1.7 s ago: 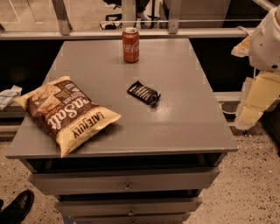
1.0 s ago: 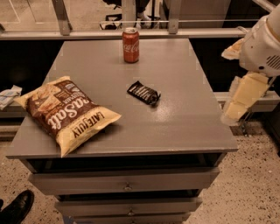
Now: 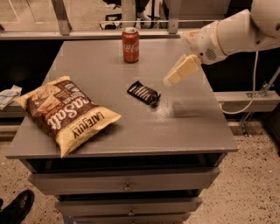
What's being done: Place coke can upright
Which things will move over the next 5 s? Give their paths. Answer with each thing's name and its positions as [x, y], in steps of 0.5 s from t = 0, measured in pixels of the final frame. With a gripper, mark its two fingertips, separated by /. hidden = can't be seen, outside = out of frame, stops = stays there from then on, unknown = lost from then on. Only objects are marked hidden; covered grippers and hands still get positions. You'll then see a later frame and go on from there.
red coke can: [131, 45] [131, 45] [131, 45] [131, 45] [131, 45] [131, 45] [131, 45] [131, 45] [130, 45] [134, 39] [143, 28]
robot gripper: [166, 82]/[181, 35] [159, 80]/[177, 35] [146, 71]/[167, 32] [134, 63]/[157, 30] [125, 61]/[150, 33] [120, 60]/[146, 36] [118, 61]/[144, 39] [118, 61]/[140, 41] [122, 57]/[133, 45] [127, 53]/[136, 41] [135, 43]/[145, 30]

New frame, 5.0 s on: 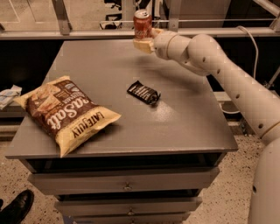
red coke can: [143, 28] [140, 24] [136, 21] [132, 18] [128, 16] [125, 14] [121, 13] [125, 17] [129, 18] [138, 19] [145, 21]
robot gripper: [135, 43]/[145, 30] [132, 39]/[142, 24] [130, 36]/[139, 17] [128, 33]/[134, 10] [126, 30]/[128, 5] [124, 26]/[125, 2] [124, 22]/[120, 0] [127, 15]/[116, 0] [128, 13]/[119, 1] [136, 11]/[128, 3] [142, 9]/[135, 5]

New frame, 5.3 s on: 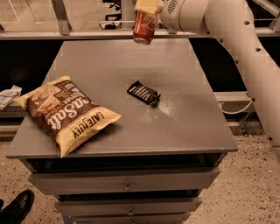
red coke can: [146, 21] [150, 23] [157, 29] [166, 39] [164, 37] [173, 39] [179, 45] [182, 50] [182, 56] [181, 58] [182, 60]
robot gripper: [143, 9]/[136, 5] [146, 9]/[139, 9] [153, 13]/[146, 18] [161, 24]/[154, 32] [160, 22]/[152, 30] [170, 23]/[160, 36] [178, 27]/[168, 45] [181, 34]/[171, 51] [182, 40]/[172, 54] [182, 43]/[172, 55] [184, 44]/[175, 56]

